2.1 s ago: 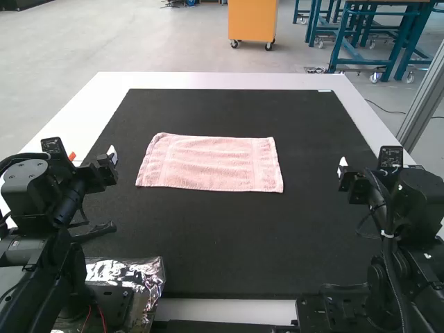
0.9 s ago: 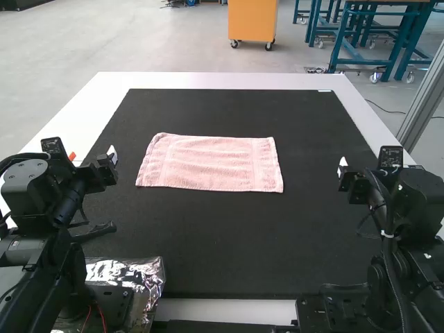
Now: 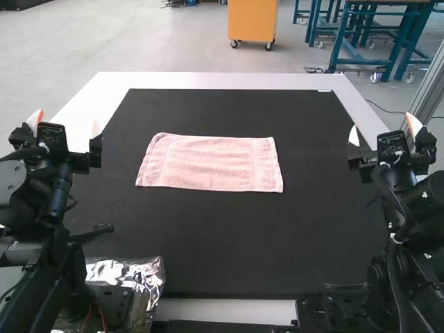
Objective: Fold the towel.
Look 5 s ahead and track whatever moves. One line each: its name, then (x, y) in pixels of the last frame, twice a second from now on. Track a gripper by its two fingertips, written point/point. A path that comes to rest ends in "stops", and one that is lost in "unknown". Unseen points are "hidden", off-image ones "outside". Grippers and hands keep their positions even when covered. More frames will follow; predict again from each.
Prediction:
robot's left gripper: (43, 117)/(93, 124) (37, 64)/(87, 69) (104, 136)/(136, 135) (125, 141)/(153, 141) (129, 140)/(156, 142) (132, 142)/(158, 145) (134, 144)/(159, 147) (133, 145)/(157, 148) (152, 148)/(153, 148) (148, 148)/(148, 148) (145, 146)/(145, 146)
robot's right gripper: (358, 128)/(407, 114) (357, 67)/(406, 56) (298, 135)/(327, 132) (274, 146)/(299, 142) (267, 146)/(290, 142) (263, 146)/(285, 142) (260, 146)/(282, 142) (262, 149)/(283, 143) (270, 146)/(270, 146) (269, 143)/(269, 143) (274, 139)/(274, 139)

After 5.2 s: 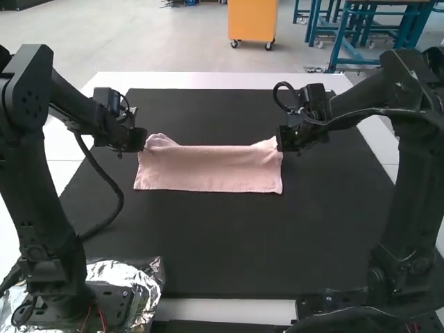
pink towel: (210, 166) (210, 173) (211, 178) (211, 179) (211, 180) (220, 178) (231, 175) (223, 176) (208, 177) (199, 176) (194, 177)
robot's left gripper: (144, 147)/(144, 147) (140, 164)/(140, 164) (137, 176)/(142, 175) (117, 159)/(145, 155) (116, 160)/(144, 155) (115, 157)/(143, 152) (115, 154)/(144, 149) (115, 152)/(144, 147) (113, 150)/(141, 146) (102, 156)/(131, 151) (102, 155)/(131, 151)
robot's right gripper: (276, 143)/(276, 143) (280, 158)/(280, 158) (278, 181)/(288, 180) (272, 163)/(296, 160) (267, 176)/(290, 172) (279, 178)/(280, 178) (302, 160)/(302, 160) (251, 159)/(251, 159) (206, 165)/(206, 165) (183, 166)/(183, 166) (152, 173)/(174, 166)

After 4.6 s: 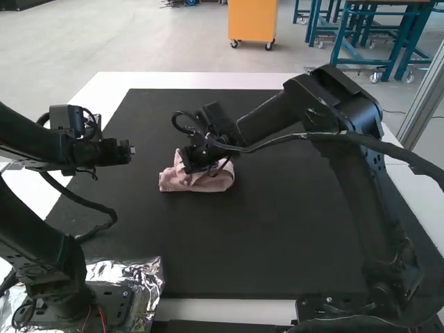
robot's left gripper: (102, 155)/(131, 151) (102, 157)/(131, 153) (102, 157)/(132, 153) (102, 157)/(132, 153) (102, 157)/(132, 153) (103, 151)/(133, 147) (110, 117)/(141, 114) (83, 57)/(122, 56) (20, 21)/(74, 25) (21, 52)/(76, 60) (32, 87)/(87, 94)
robot's right gripper: (178, 166)/(178, 166) (151, 166)/(173, 159) (184, 132)/(184, 132) (190, 160)/(190, 160) (190, 173)/(190, 173) (190, 167)/(191, 167) (231, 43)/(255, 47) (324, 2)/(361, 5) outside (407, 83)/outside (387, 97)/outside

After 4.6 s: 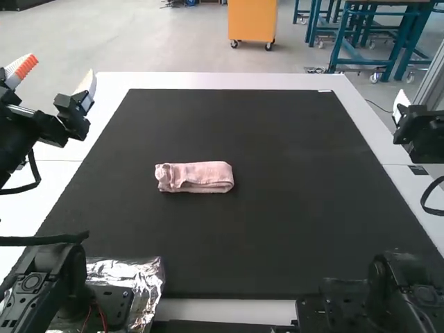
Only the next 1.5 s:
robot's left gripper: (35, 63)/(88, 73) (19, 91)/(77, 93) (60, 144)/(100, 135) (69, 161)/(105, 149)
robot's right gripper: (402, 90)/outside (389, 99)/outside (366, 154)/(410, 154) (351, 161)/(392, 159)

